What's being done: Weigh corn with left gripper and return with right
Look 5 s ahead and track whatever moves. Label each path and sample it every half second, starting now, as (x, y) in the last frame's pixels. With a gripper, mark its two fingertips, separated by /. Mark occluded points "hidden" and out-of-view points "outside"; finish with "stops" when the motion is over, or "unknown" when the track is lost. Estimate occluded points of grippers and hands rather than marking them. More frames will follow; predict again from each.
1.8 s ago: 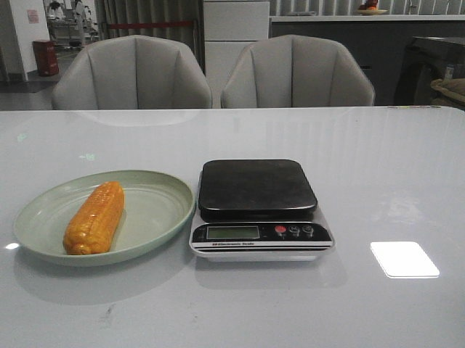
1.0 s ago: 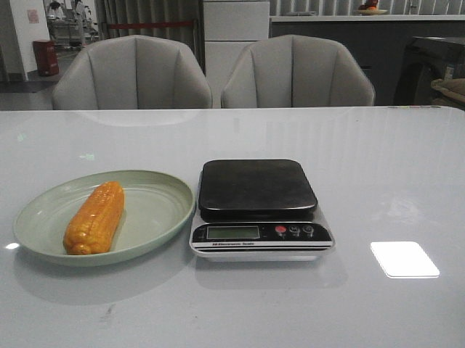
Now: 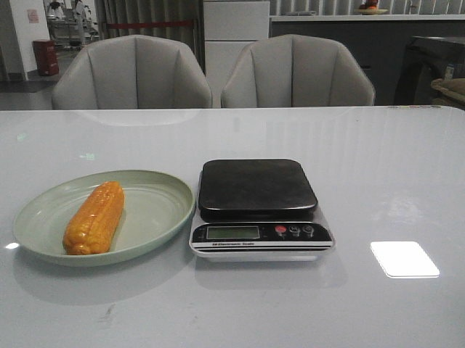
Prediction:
orange corn cob: (95, 218) (95, 218) (95, 218) (95, 218) (95, 218) (95, 218) (148, 190) (211, 157) (256, 179) stops
robot's left gripper: outside outside outside outside/(48, 122) (82, 189)/(136, 187) (85, 241)/(135, 242) (111, 218)/(137, 219) (204, 169)/(229, 170) (246, 189)/(292, 189) (209, 138)/(257, 137) (57, 68)/(114, 64)

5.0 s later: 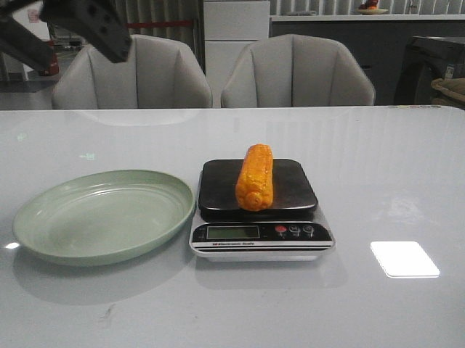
orange corn cob: (255, 178) (254, 178) (254, 178) (253, 178) (253, 178) (253, 178) (253, 178) (253, 178) (252, 178) (252, 178) (189, 176)
robot's left gripper: (60, 69)/(117, 65) outside outside outside stops
robot's right gripper: outside outside outside outside outside outside outside (314, 72)/(380, 86) (230, 119)/(288, 126) (220, 185)/(273, 191) (191, 167)/(229, 174)

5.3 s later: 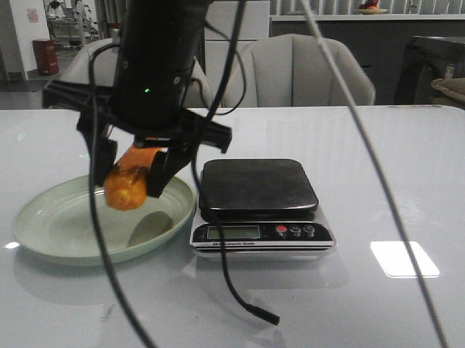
orange corn cob: (134, 174) (100, 218) stops
robot's right gripper: (108, 190)/(150, 200) (60, 208)/(120, 219) (165, 116)/(221, 119) (299, 91)/(362, 96) outside outside outside stops

